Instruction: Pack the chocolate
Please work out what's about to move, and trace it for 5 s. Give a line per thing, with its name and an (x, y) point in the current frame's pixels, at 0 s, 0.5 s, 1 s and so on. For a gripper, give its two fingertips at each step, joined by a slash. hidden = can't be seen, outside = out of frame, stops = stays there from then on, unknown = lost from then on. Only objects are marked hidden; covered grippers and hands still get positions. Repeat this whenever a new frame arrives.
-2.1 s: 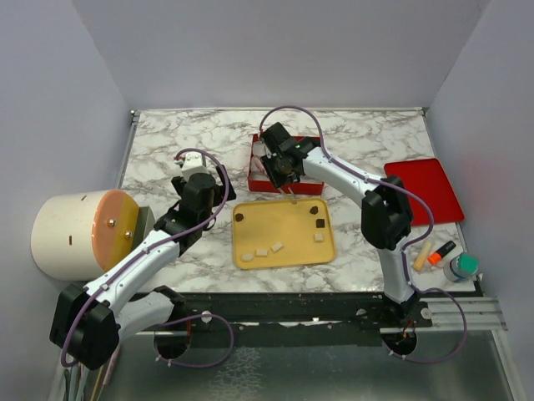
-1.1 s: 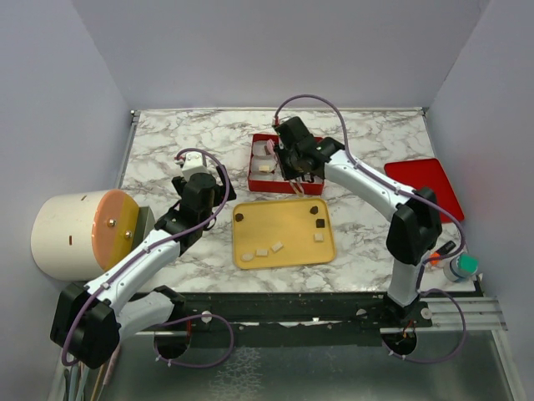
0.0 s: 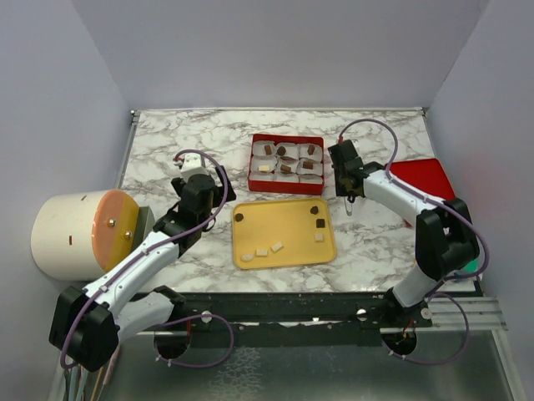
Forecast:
pink-tipped tongs: (345, 181) (351, 189) stops
robot's left gripper: (201, 189)/(229, 182) (202, 191)/(230, 184) (202, 192)/(230, 185) (203, 192)/(231, 185) (210, 185)/(237, 177) (216, 180)/(242, 172) (218, 180)/(243, 172) (219, 183)/(243, 174) (219, 184)/(243, 175) (218, 184)/(242, 174) (212, 163)/(239, 153)
robot's right gripper: (344, 191)/(350, 190) (348, 196)/(356, 196) (346, 196)/(361, 196) (344, 187)/(359, 187) (337, 165)/(352, 165) (328, 157)/(341, 157) (323, 153)/(336, 153) (319, 144)/(332, 144) (315, 140)/(328, 139) (314, 139)/(327, 138) (338, 133)/(353, 133)

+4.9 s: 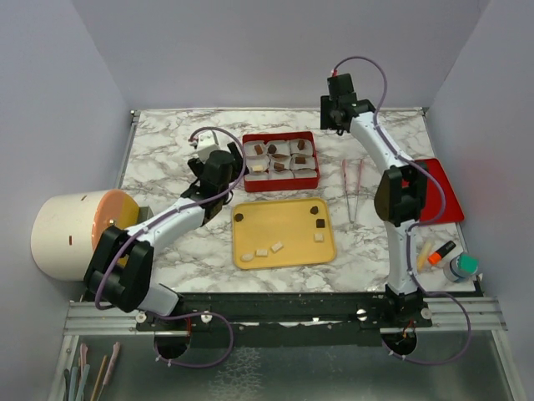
red box lid: (424, 191) (424, 191) (424, 191) (424, 191) (424, 192) (424, 194) (427, 200) (428, 189) (413, 159) (397, 138) (375, 126)
pale yellow stick: (422, 256) hidden (422, 256) hidden hidden hidden (384, 291) stops
robot's left gripper: (213, 168)/(239, 158) (219, 171)/(246, 162) (225, 178)/(252, 171) (227, 183)/(254, 177) (228, 183)/(254, 178) (228, 184)/(254, 178) (229, 186)/(255, 180) (229, 188)/(256, 182) (235, 180)/(262, 174) (245, 172)/(272, 167) (254, 163)/(277, 156)
robot's right gripper: (327, 126)/(341, 126) (364, 182)/(380, 182) (385, 185)/(400, 187) (389, 189)/(403, 192) (390, 195)/(403, 198) (395, 195)/(395, 195) (397, 193)/(397, 193) (402, 170)/(402, 170) (394, 148)/(394, 148) (381, 132)/(381, 132) (365, 127)/(365, 127)

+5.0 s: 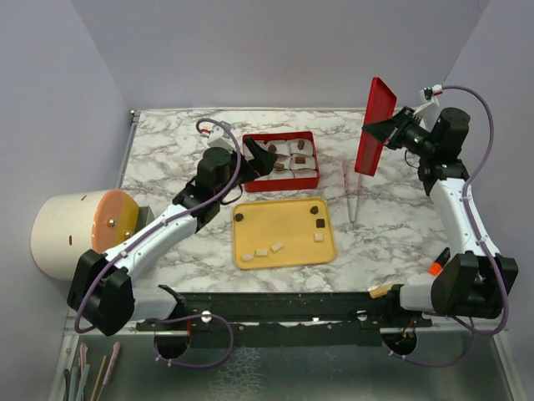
red box lid: (375, 126) (360, 129) (340, 144) (325, 134) (304, 135) (295, 134) (291, 134) (288, 126) (290, 132) (295, 143) (292, 148)
robot's left gripper: (254, 163)/(277, 155) (264, 155)/(280, 145) (284, 140)/(286, 132) (293, 141)/(289, 131) (296, 136)/(290, 125) (296, 135)/(290, 125) (287, 134)/(283, 127) (265, 116)/(264, 116) (266, 119)/(265, 118) (268, 128)/(268, 127) (264, 136)/(263, 135)
robot's right gripper: (365, 127)/(365, 127) (360, 131)/(360, 131) (347, 140)/(347, 140) (333, 131)/(333, 131) (312, 130)/(312, 130) (303, 129)/(303, 129) (305, 127)/(305, 127) (320, 122)/(320, 122) (314, 126)/(313, 127) (306, 129)/(308, 132) (305, 132)/(312, 137)

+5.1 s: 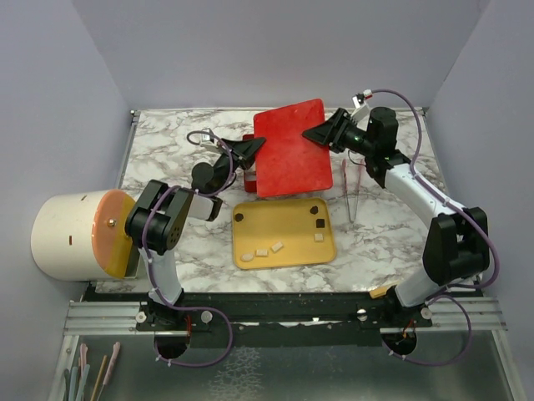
red box lid: (292, 149) (284, 144) (278, 138) (274, 134) (271, 131) (278, 133) (285, 135) (286, 137) (286, 137) stops
robot's left gripper: (262, 137)/(262, 136) (251, 132)/(251, 132) (246, 131)/(246, 130) (240, 129)/(240, 128) (240, 131)/(240, 130) (256, 131)/(256, 130) (257, 138)/(257, 136) (258, 140)/(258, 138) (258, 140)/(258, 138) (256, 140)/(257, 138) (244, 151)/(248, 137)
robot's right gripper: (305, 133)/(312, 137) (308, 129)/(315, 135) (310, 129)/(318, 136) (322, 129)/(330, 138) (330, 143)/(336, 153) (328, 151)/(331, 161) (325, 150)/(327, 158) (318, 154)/(321, 162) (312, 149)/(314, 156) (310, 146)/(310, 147) (306, 147)/(306, 148)

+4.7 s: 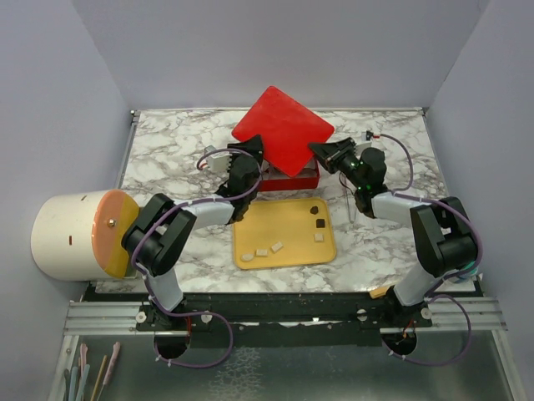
red box lid: (283, 131) (281, 139) (281, 141) (281, 145) (280, 150) (280, 149) (281, 151) (282, 153) stops
robot's left gripper: (255, 145)/(257, 135) (235, 154)/(239, 140) (218, 149)/(223, 135) (216, 148)/(222, 135) (224, 149)/(230, 137) (230, 151)/(237, 140) (233, 149)/(239, 140) (238, 150)/(244, 141) (242, 151)/(248, 142) (243, 151)/(248, 143) (246, 152)/(252, 144)
robot's right gripper: (308, 145)/(309, 147) (308, 145)/(308, 146) (316, 128)/(317, 129) (311, 140)/(311, 141) (309, 143)/(309, 144) (310, 143)/(310, 145) (310, 144)/(310, 145) (311, 146)/(311, 147) (311, 148)/(311, 149) (311, 145)/(311, 147) (312, 140)/(314, 144)

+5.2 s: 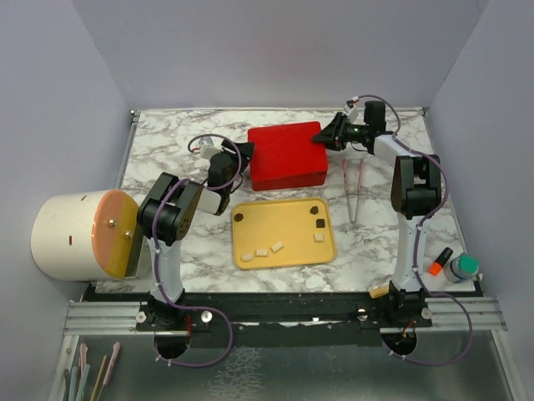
robot's right gripper: (313, 140)/(315, 144) (315, 139)/(319, 143) (320, 136)/(324, 140) (325, 137)/(331, 141) (329, 142)/(335, 145) (326, 143)/(334, 146) (323, 155)/(333, 159) (318, 158)/(328, 163) (315, 160)/(325, 164) (313, 158)/(323, 163) (311, 158)/(321, 162)

